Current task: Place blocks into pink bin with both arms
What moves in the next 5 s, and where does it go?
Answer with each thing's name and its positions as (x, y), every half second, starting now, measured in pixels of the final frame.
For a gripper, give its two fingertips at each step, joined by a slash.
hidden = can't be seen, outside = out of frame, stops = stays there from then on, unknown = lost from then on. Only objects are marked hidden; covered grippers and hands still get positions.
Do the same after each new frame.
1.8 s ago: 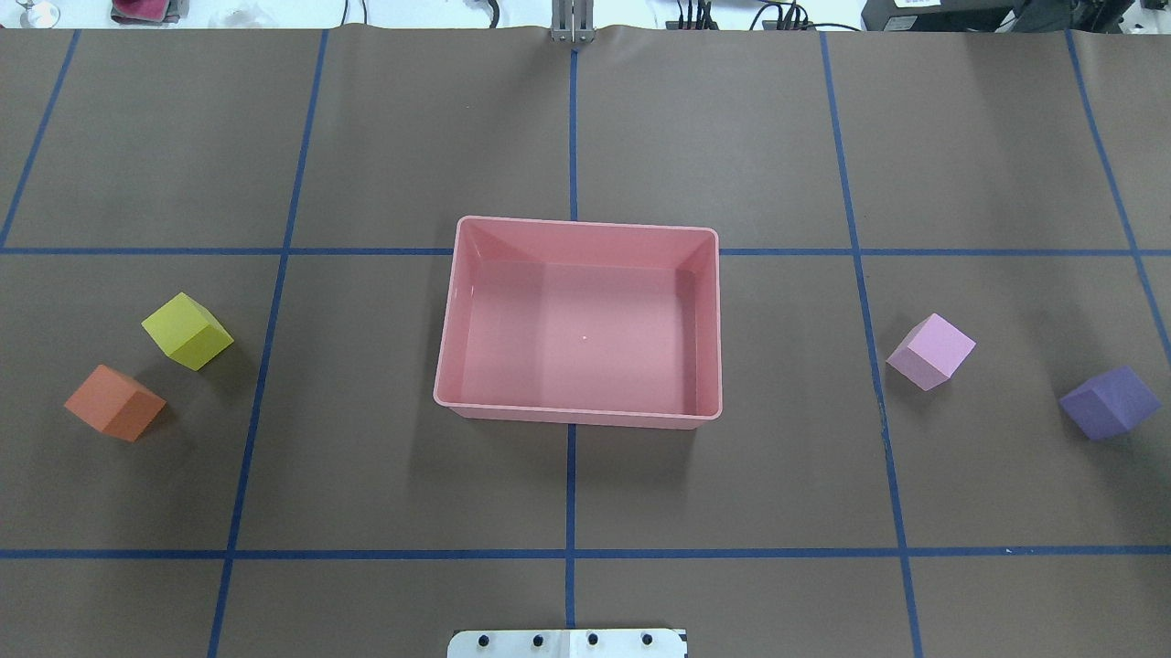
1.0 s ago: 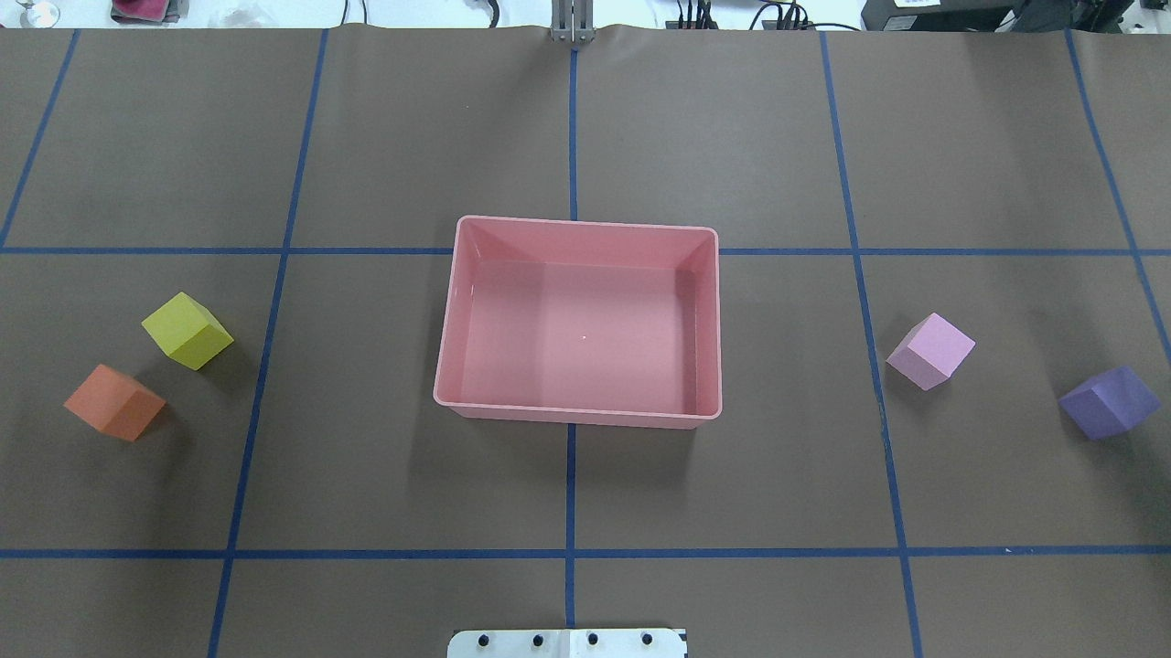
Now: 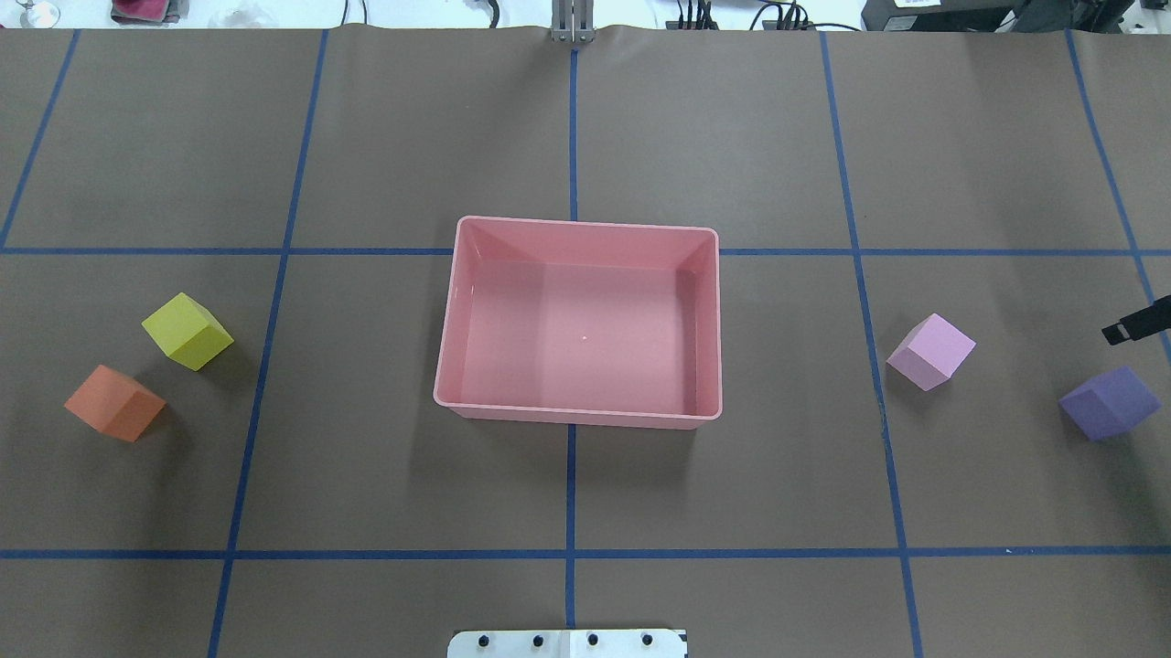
purple block: (1109, 402) (1109, 402) (1109, 402) (1107, 406) (1062, 360) (883, 278) (707, 259) (648, 308) (617, 323) stops
robot's left gripper: outside outside outside outside outside outside/(38, 230) outside/(62, 235) (4, 251)/(65, 256) (59, 327)/(119, 341) (79, 373)/(138, 396) (81, 387)/(139, 411)
robot's right gripper: (1110, 339)/(1162, 318) (1099, 390)/(1148, 362) (1093, 411)/(1143, 381) (1097, 416)/(1131, 395) (1063, 379)/(1098, 362) (879, 266)/(920, 264) (686, 249)/(732, 253) (619, 304)/(666, 307) (609, 321)/(662, 323) (608, 292)/(681, 298) (627, 259)/(702, 269)

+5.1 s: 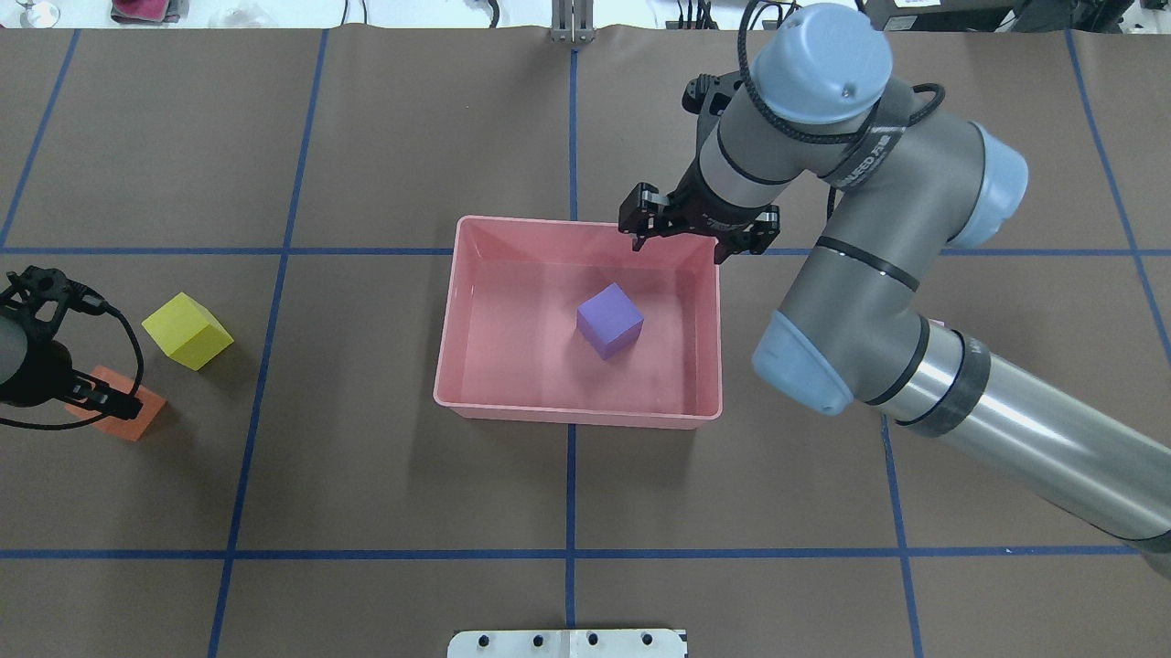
pink block: hidden hidden hidden (908, 345) (908, 345) (903, 341) (858, 304) (718, 290) (640, 323) (640, 362) (638, 374)
orange block: (115, 402) (212, 348) (309, 294) (401, 259) (464, 298) (493, 348) (512, 375) stops
robot's left gripper: (86, 390)/(138, 411) (118, 397)/(157, 409) (236, 299)/(281, 295) (382, 255)/(432, 245) (439, 295)/(489, 286) (461, 337)/(511, 330) (450, 337)/(524, 328) (366, 296)/(440, 296) (226, 273)/(292, 297) (162, 270)/(214, 312) (148, 275)/(195, 317)
robot's right gripper: (642, 246)/(717, 258) (802, 239)/(875, 248) (895, 295)/(966, 298) (905, 311)/(974, 318) (881, 327)/(949, 341) (880, 341)/(936, 352) (846, 269)/(888, 281) (690, 220)/(737, 237) (614, 319)/(659, 332) (628, 357)/(671, 368) (612, 337)/(681, 356)

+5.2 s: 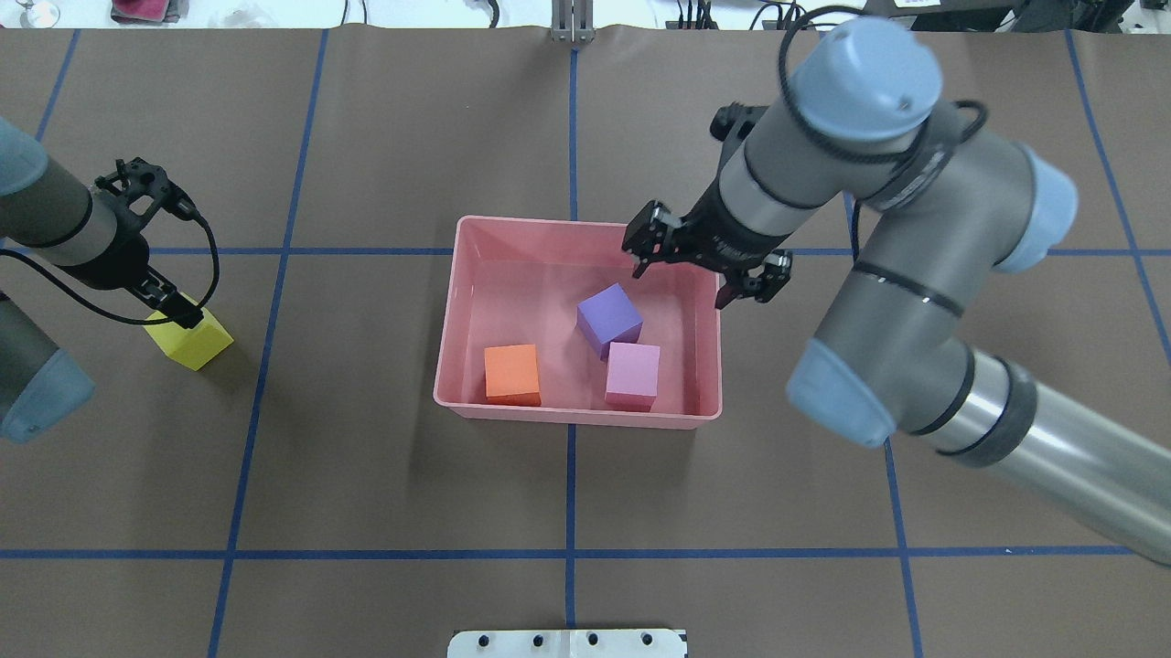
yellow block: (187, 331) (187, 331) (188, 330) (190, 329) (295, 283) (443, 248) (520, 288) (534, 286) (553, 283) stops
robot's left gripper: (147, 281)/(195, 320) (155, 299)/(203, 335) (158, 304)/(206, 338) (173, 308)/(213, 334) (273, 278)/(311, 285) (423, 246)/(468, 238) (501, 286)/(545, 283) (507, 280)/(555, 277) (403, 251)/(473, 248) (115, 248)/(187, 267) outside
robot's right gripper: (639, 276)/(714, 304) (711, 197)/(786, 238) (735, 185)/(809, 227) (814, 173)/(887, 212) (871, 195)/(943, 223) (890, 206)/(962, 228) (890, 207)/(962, 229) (891, 207)/(963, 229) (910, 190)/(982, 214) (1027, 206)/(1100, 220) (1150, 224)/outside

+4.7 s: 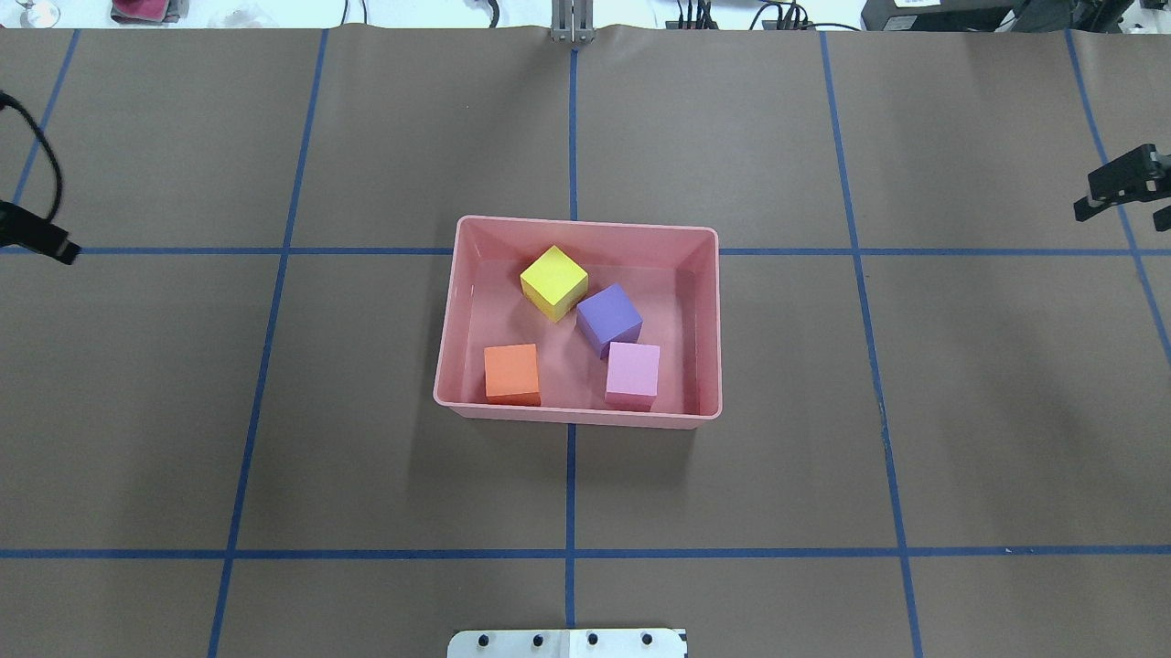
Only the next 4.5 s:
robot's left gripper: outside/(66, 254) outside outside outside outside outside outside stops
robot's right gripper: (1083, 215)/(1157, 224) outside outside outside outside outside outside stops

